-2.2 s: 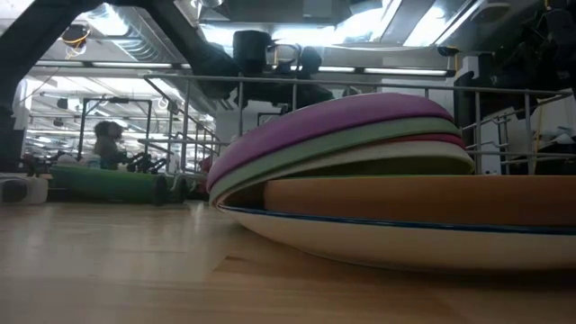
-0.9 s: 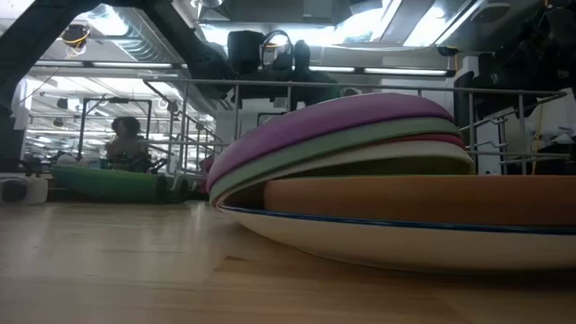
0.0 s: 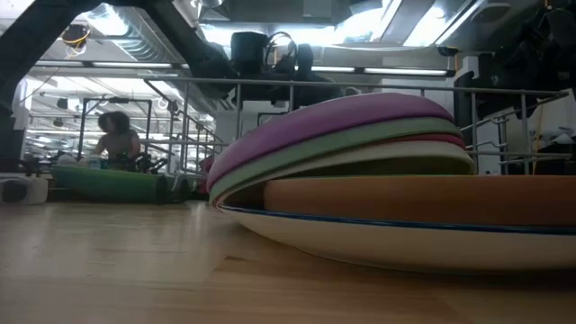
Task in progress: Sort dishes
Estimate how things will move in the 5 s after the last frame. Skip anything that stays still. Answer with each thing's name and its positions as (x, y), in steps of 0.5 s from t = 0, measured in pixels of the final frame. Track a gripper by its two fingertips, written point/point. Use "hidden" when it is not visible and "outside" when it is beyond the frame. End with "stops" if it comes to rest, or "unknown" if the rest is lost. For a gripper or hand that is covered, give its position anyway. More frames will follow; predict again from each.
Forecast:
dark green plate: (326, 121) (328, 114) (327, 115) (316, 129) (315, 132) (313, 137) stops
robot's left gripper: (340, 86)/(340, 86) (334, 71)/(334, 71) (333, 93)/(333, 93) (331, 98)/(332, 96) (326, 101)/(329, 92) (315, 108)/(318, 99) (304, 110)/(306, 101) (275, 99)/(278, 90) (203, 85)/(209, 79) (150, 114)/(154, 110) (117, 149)/(120, 149)

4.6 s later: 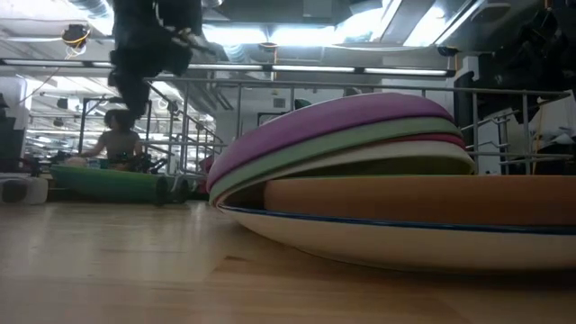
light green plate: (115, 183) (115, 183) (115, 183) (115, 183) (115, 183) (115, 183) (115, 183) (113, 181) (107, 176) (103, 173) (110, 158)
dark teal plate: (117, 191) (117, 191) (117, 191) (117, 191) (117, 191) (117, 191) (117, 191) (115, 189) (109, 183) (105, 180) (110, 167)
robot's left gripper: (137, 120)/(140, 116) (117, 154)/(119, 154) (120, 169)/(121, 172) (119, 169)/(121, 172) (118, 169)/(121, 172) (119, 170)/(122, 172) (112, 180)/(115, 183) (116, 180)/(116, 180) (111, 169)/(111, 169) (102, 167)/(102, 167) (125, 138)/(125, 138)

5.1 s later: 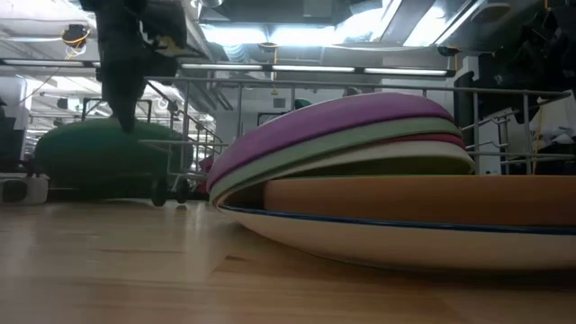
light green plate: (112, 155) (100, 145) (85, 147) (98, 148) (121, 112) (187, 78) (252, 45) (282, 75) (284, 77) (273, 67) (282, 82)
dark teal plate: (112, 164) (100, 156) (85, 157) (93, 186) stops
robot's left gripper: (129, 131)/(129, 131) (120, 116)/(120, 116) (126, 124)/(127, 124) (140, 124)/(140, 124) (158, 68)/(158, 68) outside outside (284, 34)/(284, 34) (285, 32)/(285, 32) (274, 25)/(274, 25) (283, 57)/(283, 57)

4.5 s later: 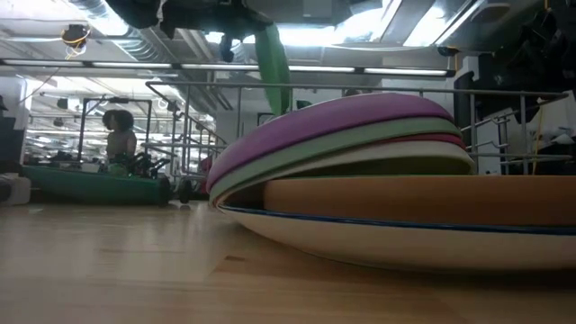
light green plate: (273, 67) (282, 82) (291, 97) (295, 111) (289, 124) (284, 136) (284, 139) (292, 128) (290, 122) (289, 117) (286, 118)
robot's left gripper: (274, 25)/(274, 25) (283, 57)/(283, 57) (296, 67)/(296, 67) (296, 70)/(296, 70) (295, 85)/(295, 85) (292, 99)/(292, 99) (286, 103)/(286, 103) (293, 80)/(293, 80) (290, 76)/(290, 76) (286, 73)/(286, 73) (283, 74)/(283, 74)

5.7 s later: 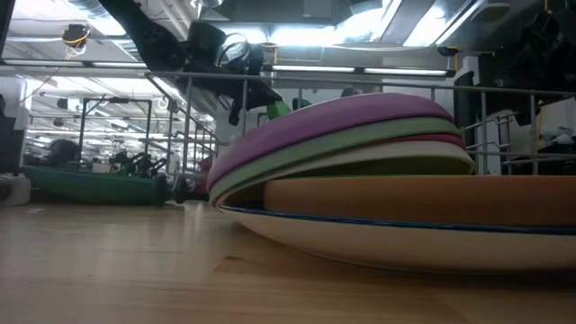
dark teal plate: (95, 186) (95, 186) (96, 186) (97, 186) (100, 186) (104, 186) (106, 186) stops
robot's left gripper: (280, 102)/(281, 100) (272, 110)/(276, 102) (250, 95)/(255, 87) (190, 82)/(194, 72) (111, 105)/(116, 99) (109, 128)/(110, 126) (115, 141)/(116, 142) (120, 141)/(122, 142) (118, 168)/(121, 170) (123, 165)/(126, 168) (70, 132)/(70, 134)

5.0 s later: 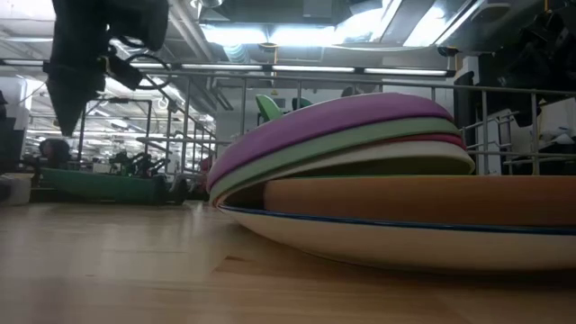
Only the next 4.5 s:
dark teal plate: (109, 186) (109, 186) (109, 186) (109, 186) (109, 186) (109, 186) (89, 178) (73, 165) (95, 127) (120, 92)
robot's left gripper: (70, 132)/(70, 134) (52, 162)/(52, 164) (52, 162)/(51, 164) (59, 161)/(57, 166) (60, 166)/(55, 174) (80, 181)/(78, 189) (76, 186)/(77, 188) (82, 168)/(82, 168) (125, 113)/(125, 113) (173, 50)/(173, 50)

